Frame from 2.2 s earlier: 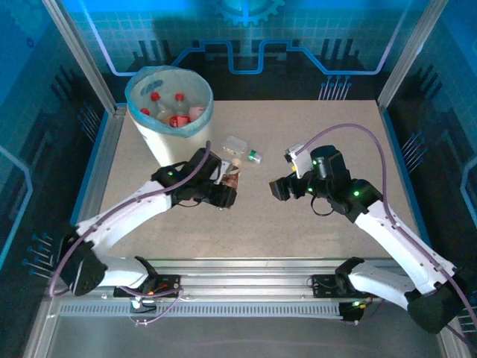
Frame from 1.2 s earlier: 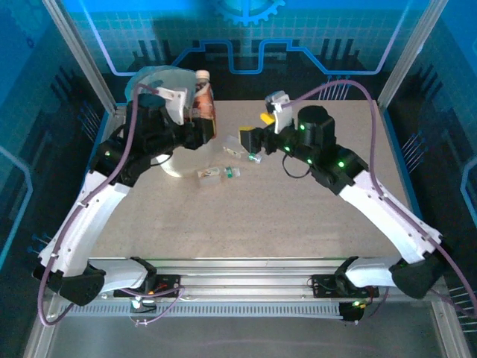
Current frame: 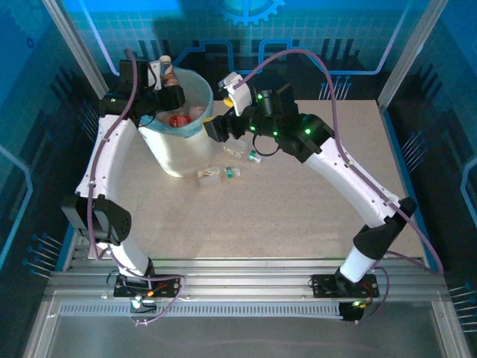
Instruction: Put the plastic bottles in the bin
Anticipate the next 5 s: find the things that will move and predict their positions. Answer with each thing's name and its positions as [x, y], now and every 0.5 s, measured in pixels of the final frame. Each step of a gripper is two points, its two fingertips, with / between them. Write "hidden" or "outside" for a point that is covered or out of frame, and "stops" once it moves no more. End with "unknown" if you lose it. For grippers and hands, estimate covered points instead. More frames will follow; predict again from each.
brown-labelled plastic bottle: [171, 84] [179, 97] [181, 110] stops
clear plastic bottle with green neck band: [241, 150] [241, 150] [241, 150] [241, 150] [241, 150] [241, 150] [241, 150] [241, 150] [241, 150] [243, 147] [249, 140]
robot's left gripper: [166, 99]/[180, 96] [165, 102]/[186, 97] [162, 100]/[185, 95] [154, 92]/[179, 87] [141, 84]/[168, 80] [191, 86]/[216, 99] [241, 123]/[260, 138] [236, 141]/[255, 157] [220, 138]/[242, 154] [202, 133]/[226, 149] [192, 129]/[218, 143]
robot's right gripper: [206, 122]/[225, 103] [213, 122]/[233, 103] [215, 124]/[235, 106] [217, 124]/[236, 104] [225, 117]/[246, 98] [247, 124]/[269, 109] [261, 138]/[282, 127] [250, 150]/[267, 141] [248, 156]/[261, 147] [249, 160]/[259, 154] [256, 163]/[263, 160]

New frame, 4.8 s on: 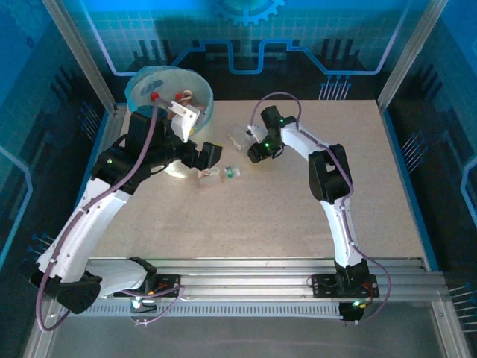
clear plastic bottle with green neck band: [244, 142] [256, 136] [248, 135] [242, 136] [234, 133] [177, 79] [173, 91] [195, 106] stops
robot's left gripper: [194, 131]/[219, 146] [194, 127]/[219, 135] [220, 121]/[238, 120] [231, 126]/[243, 125] [227, 126]/[237, 124] [158, 72]/[170, 66] [153, 88]/[164, 77] [140, 80]/[157, 69] [144, 90]/[162, 83] [172, 131]/[190, 137] [169, 138]/[188, 146]
robot's right gripper: [252, 160]/[259, 155] [266, 158]/[273, 154] [264, 158]/[271, 152] [250, 164]/[257, 157] [244, 162]/[256, 150] [243, 152]/[261, 137] [244, 154]/[262, 138] [241, 154]/[257, 137] [229, 171]/[237, 149] [231, 185]/[234, 166] [228, 185]/[229, 167]

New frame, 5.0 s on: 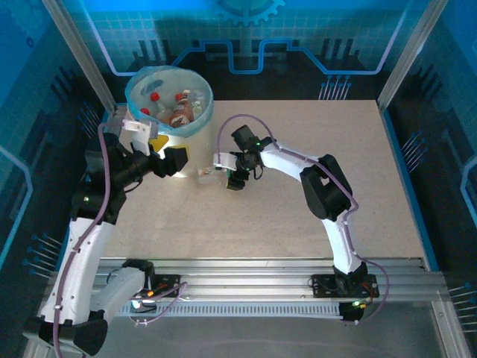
clear plastic bottle with green neck band: [218, 175] [232, 174] [246, 173] [264, 162] [280, 147] [285, 140] [285, 137] [285, 134] [271, 129] [212, 104] [150, 88]
robot's left gripper: [168, 138]/[188, 146] [168, 139]/[188, 146] [191, 138]/[207, 143] [258, 117]/[273, 124] [253, 116]/[271, 116] [266, 114]/[281, 113] [269, 111]/[286, 112] [275, 119]/[288, 122] [264, 121]/[271, 120] [184, 87]/[193, 83] [131, 80]/[144, 71]
robot's right gripper: [228, 185]/[229, 167] [232, 184]/[232, 177] [252, 193]/[255, 185] [276, 178]/[281, 170] [287, 170]/[293, 165] [291, 164]/[297, 159] [290, 160]/[297, 154] [287, 156]/[293, 151] [278, 162]/[291, 151] [275, 157]/[296, 142] [278, 158]/[301, 143]

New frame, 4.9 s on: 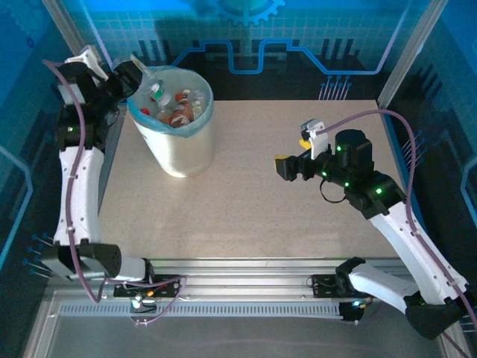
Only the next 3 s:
brown-labelled plastic bottle: [182, 112] [183, 105] [183, 105] [183, 105] [183, 105] [184, 103] [185, 101]
clear plastic bottle with green neck band: [147, 81] [164, 116] [164, 116] [164, 116] [164, 116] [166, 113] [169, 111]
robot's left gripper: [124, 75]/[135, 67] [127, 89]/[146, 75] [123, 156]/[146, 145] [134, 184]/[159, 176] [142, 179]/[166, 174] [146, 170]/[170, 167] [152, 167]/[177, 165]
robot's right gripper: [277, 157]/[300, 143] [280, 160]/[302, 146] [277, 163]/[301, 149] [304, 174]/[329, 168] [301, 178]/[323, 169] [306, 169]/[330, 164] [307, 168]/[332, 164]

